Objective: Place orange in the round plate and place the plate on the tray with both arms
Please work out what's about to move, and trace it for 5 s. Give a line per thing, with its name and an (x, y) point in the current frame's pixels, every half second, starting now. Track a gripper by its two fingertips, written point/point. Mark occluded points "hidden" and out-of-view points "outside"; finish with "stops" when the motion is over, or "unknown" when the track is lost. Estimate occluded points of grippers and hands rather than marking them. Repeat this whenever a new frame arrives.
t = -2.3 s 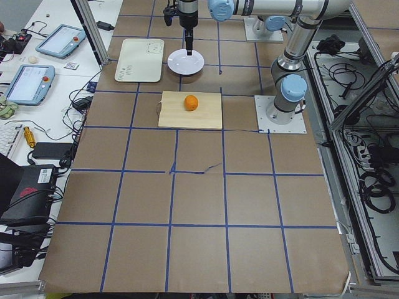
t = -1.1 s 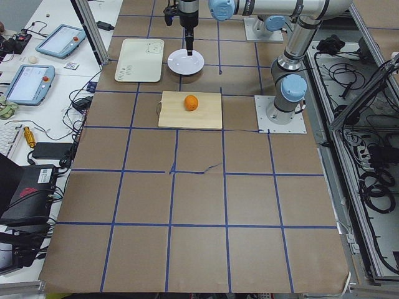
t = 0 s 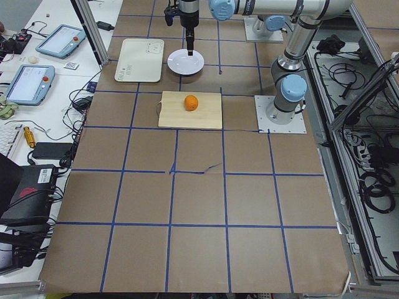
orange: (191, 103) (191, 103) (191, 103) (191, 103) (191, 103) (191, 103) (191, 103) (184, 93) (175, 79) (175, 69) (178, 60)
right gripper: (190, 55)/(190, 51) (190, 68)/(190, 63) (188, 83)/(188, 77) (186, 98)/(186, 92) (186, 106)/(186, 99) (187, 108)/(187, 101) (187, 110)/(188, 102) (182, 100)/(183, 93) (173, 87)/(174, 80) (173, 76)/(175, 69) (176, 66)/(178, 60)

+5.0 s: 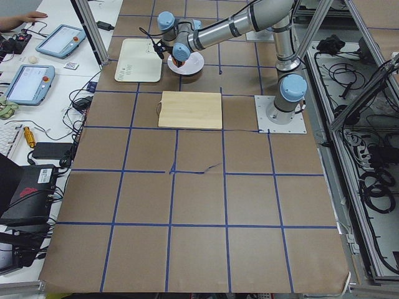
orange: (178, 60) (181, 62) (185, 64) (183, 65) (181, 65) (181, 65) (181, 65) (181, 65) (181, 65) (177, 63) (170, 60)
round white plate: (186, 62) (186, 62) (186, 62) (186, 62) (186, 62) (186, 62) (186, 62) (186, 62) (186, 62) (181, 60) (175, 57)
right gripper: (176, 66)/(178, 60) (179, 64)/(180, 58) (181, 62)/(182, 55) (172, 56)/(173, 51) (167, 53)/(168, 49) (174, 55)/(172, 51) (181, 57)/(176, 53) (185, 58)/(179, 54) (186, 59)/(179, 53) stops
left gripper: outside outside outside outside (181, 36)/(189, 36) (182, 41)/(189, 40) (182, 46)/(189, 45) (182, 50)/(189, 48) (183, 51)/(189, 50) (180, 50)/(186, 49) (176, 49)/(182, 47)

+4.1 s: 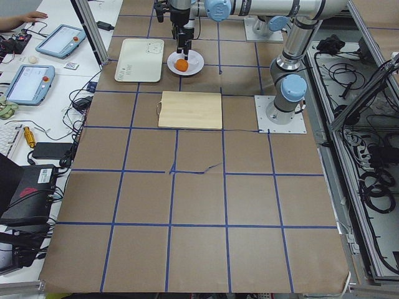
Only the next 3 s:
orange: (181, 65) (175, 62) (168, 59) (161, 57) (150, 57) (139, 58) (132, 58)
round white plate: (186, 62) (179, 59) (173, 56) (166, 54) (155, 54) (145, 55) (137, 55)
left gripper: (183, 51)/(189, 50) (179, 50)/(185, 48) (175, 49)/(181, 47) (170, 48)/(176, 45) (159, 45)/(165, 42) (149, 42)/(155, 40) (141, 40)/(147, 38)

